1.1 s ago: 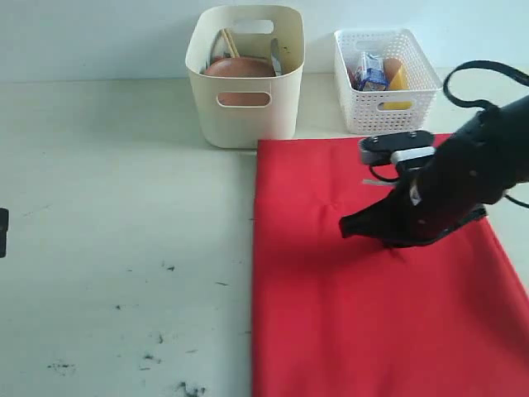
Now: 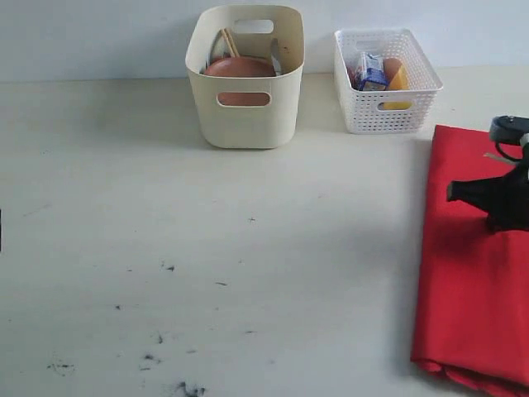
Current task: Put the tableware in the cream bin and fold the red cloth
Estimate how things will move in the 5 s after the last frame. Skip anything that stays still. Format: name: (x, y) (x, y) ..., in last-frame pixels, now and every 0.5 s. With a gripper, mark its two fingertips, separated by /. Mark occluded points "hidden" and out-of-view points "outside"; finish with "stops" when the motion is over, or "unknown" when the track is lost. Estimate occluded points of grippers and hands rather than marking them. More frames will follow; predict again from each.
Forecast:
red cloth: (478, 261) (482, 242) (484, 228) (488, 190) (488, 187) (486, 166) (484, 156) (484, 149) (484, 143) stops
robot's left gripper: (12, 221)/(14, 221) (12, 221)/(14, 221) (11, 229)/(13, 229) (9, 236)/(12, 236) (7, 242)/(10, 242) (7, 243)/(9, 243) (7, 243)/(9, 243) outside outside outside outside
robot's right gripper: (495, 231)/(495, 231) outside outside outside outside (508, 127)/(509, 127) (511, 98)/(511, 98) (500, 120)/(500, 120) outside outside outside

